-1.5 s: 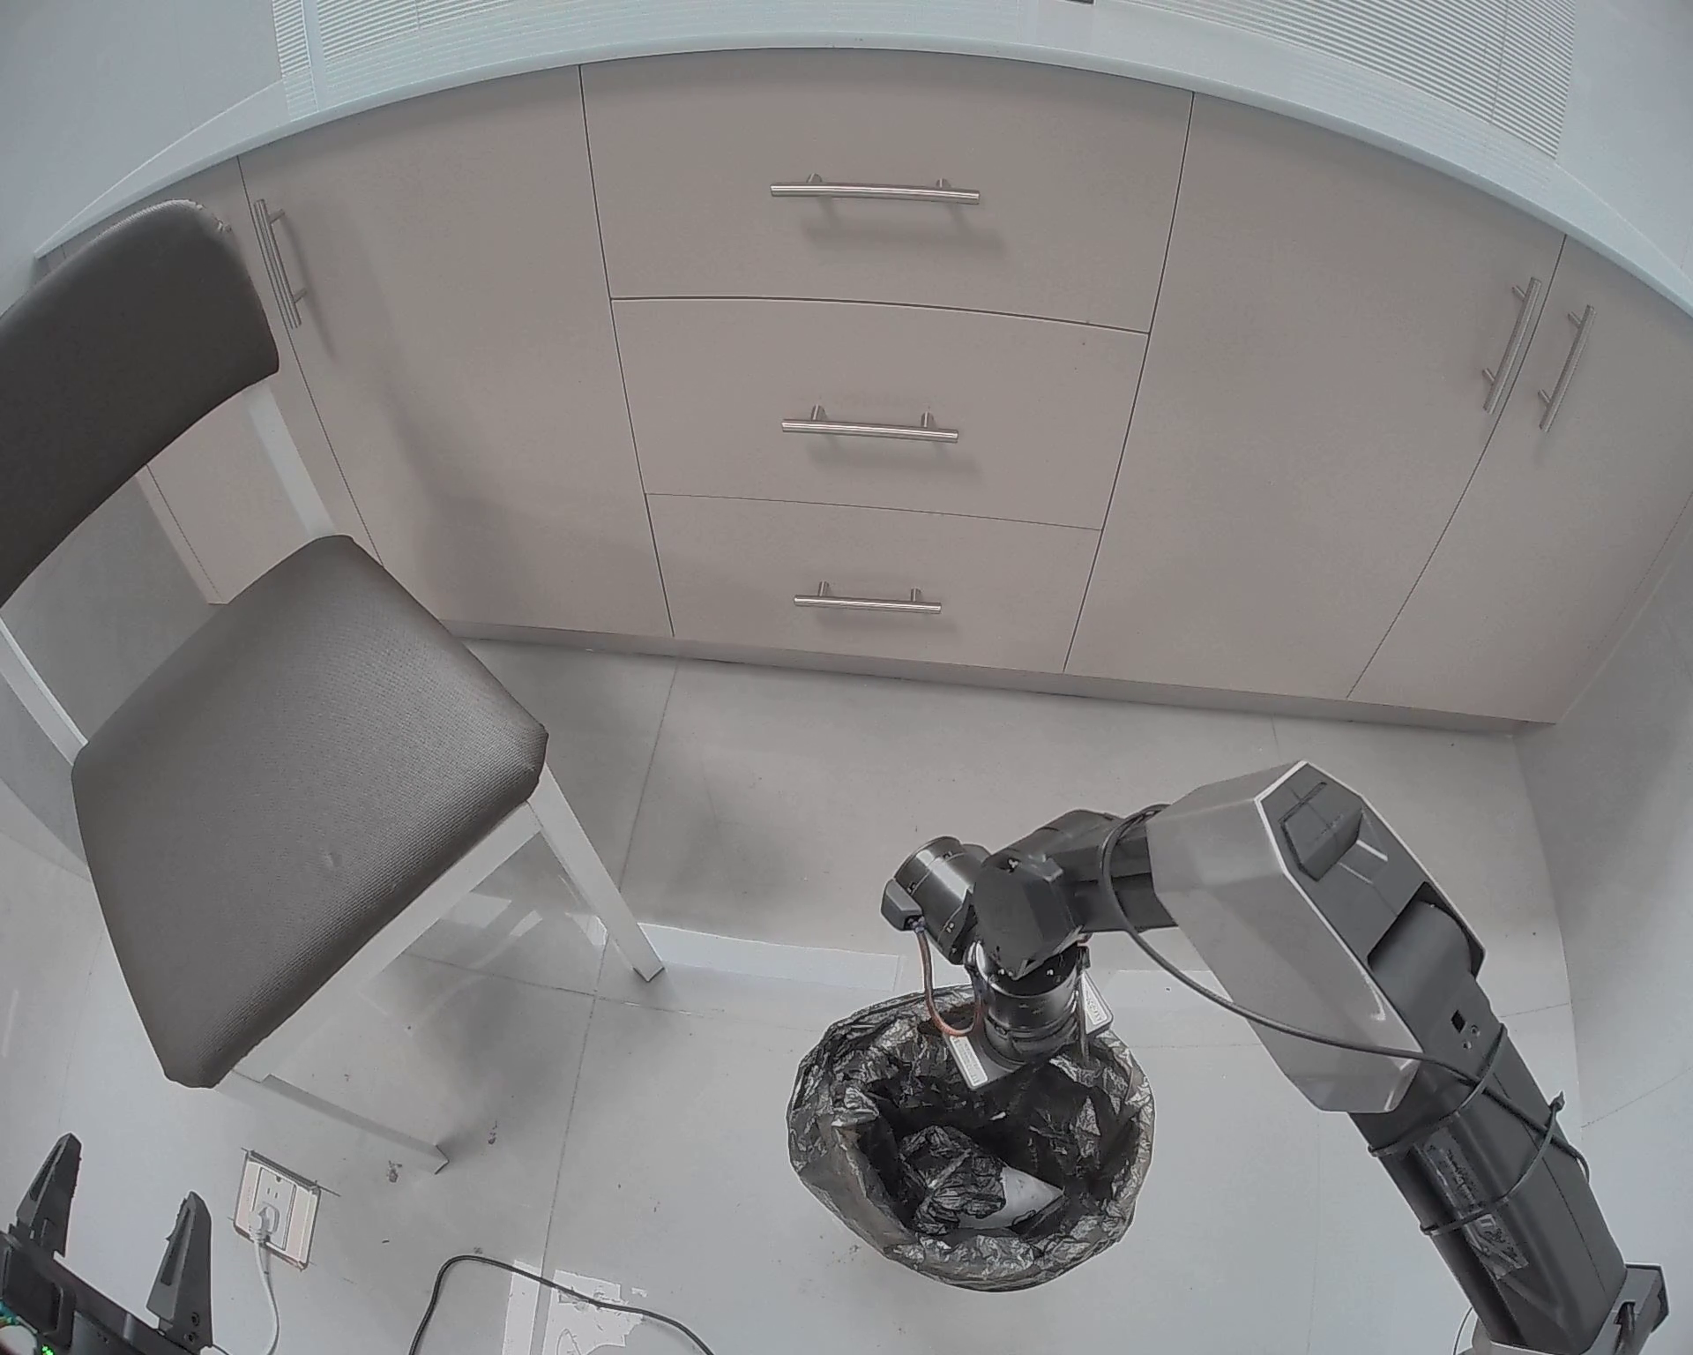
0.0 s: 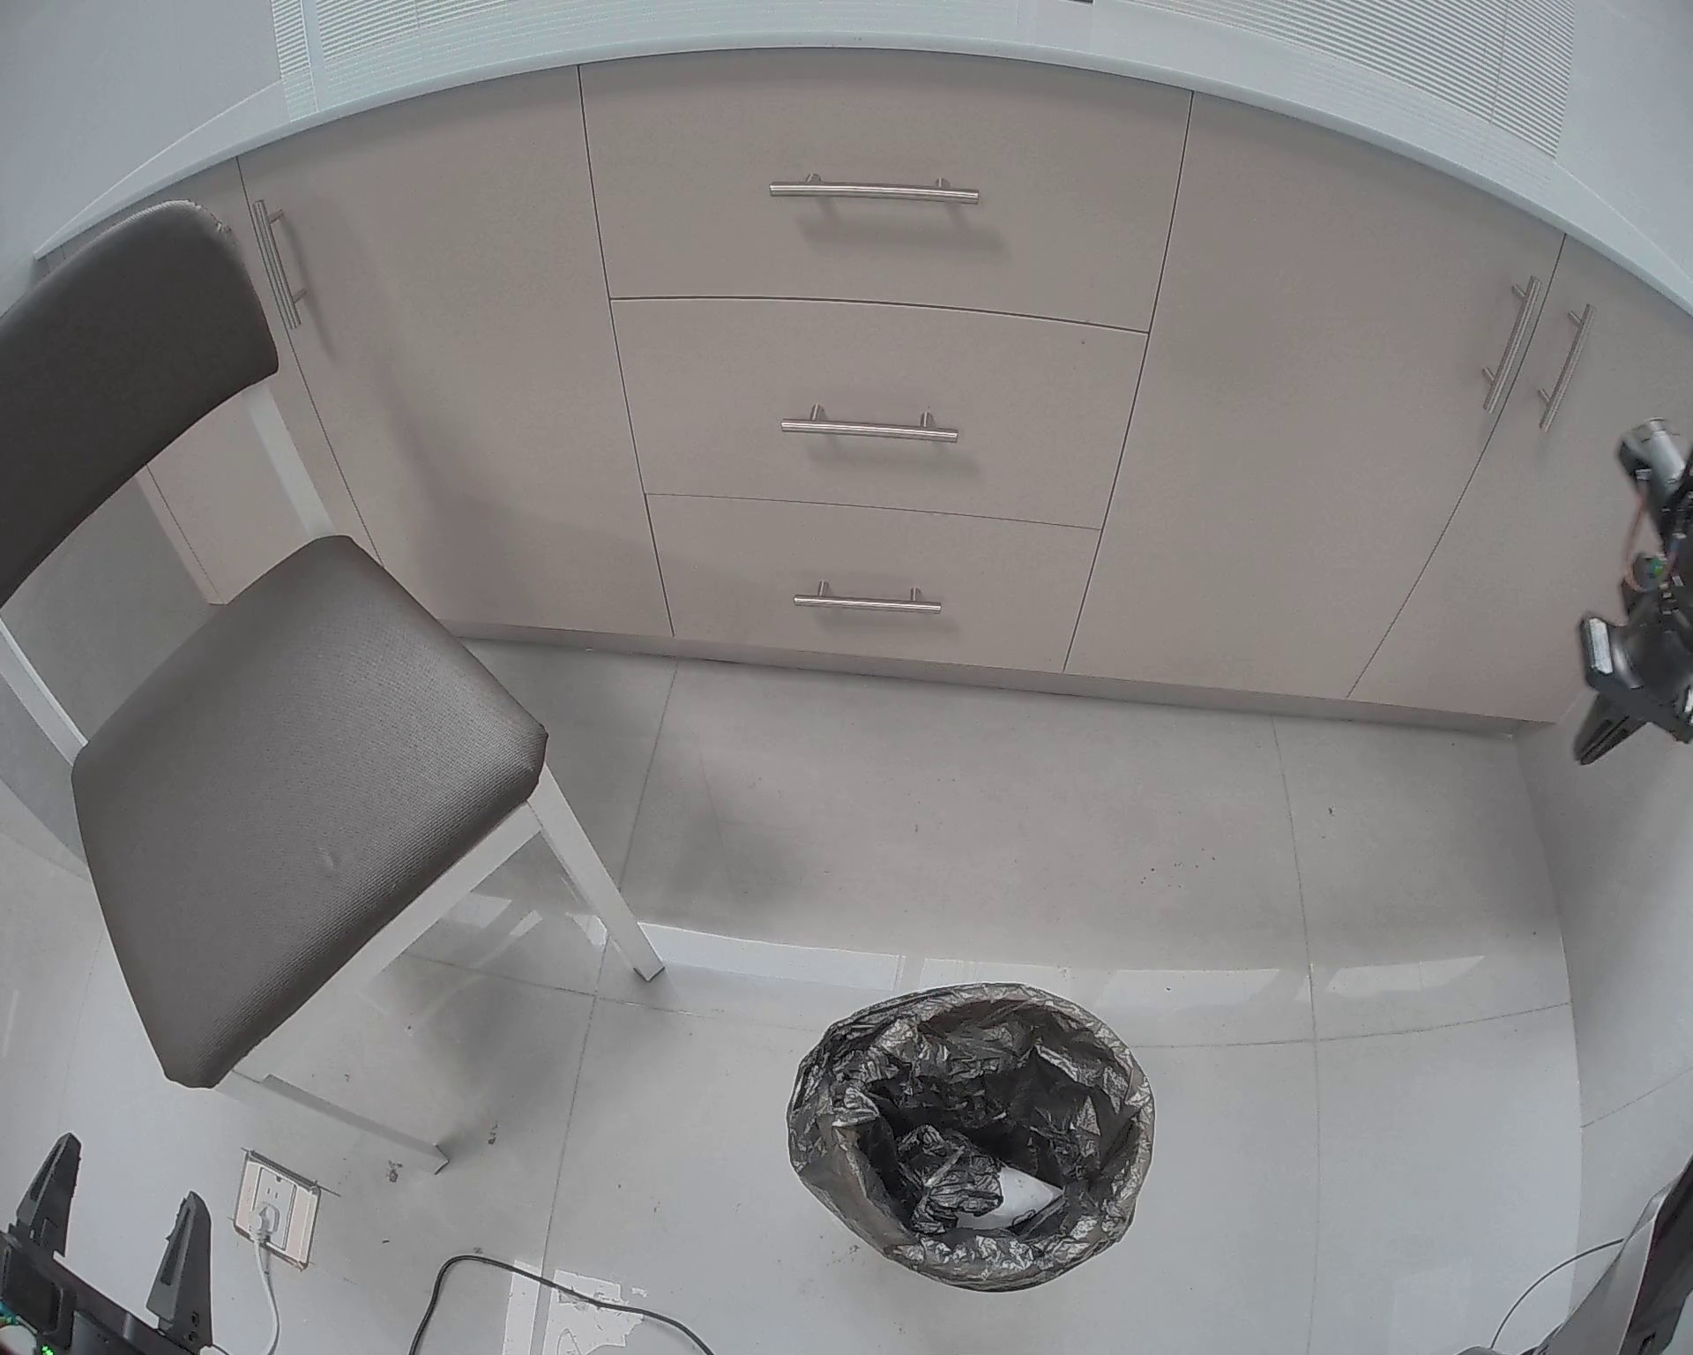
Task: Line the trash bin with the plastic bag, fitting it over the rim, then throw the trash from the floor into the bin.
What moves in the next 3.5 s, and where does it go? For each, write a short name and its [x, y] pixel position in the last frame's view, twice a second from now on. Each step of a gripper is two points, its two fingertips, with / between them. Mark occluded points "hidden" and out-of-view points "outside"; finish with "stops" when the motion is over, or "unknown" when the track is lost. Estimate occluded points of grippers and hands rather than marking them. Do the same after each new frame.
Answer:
robot's right gripper: [1580, 751]/[1585, 753] outside outside outside outside outside outside outside

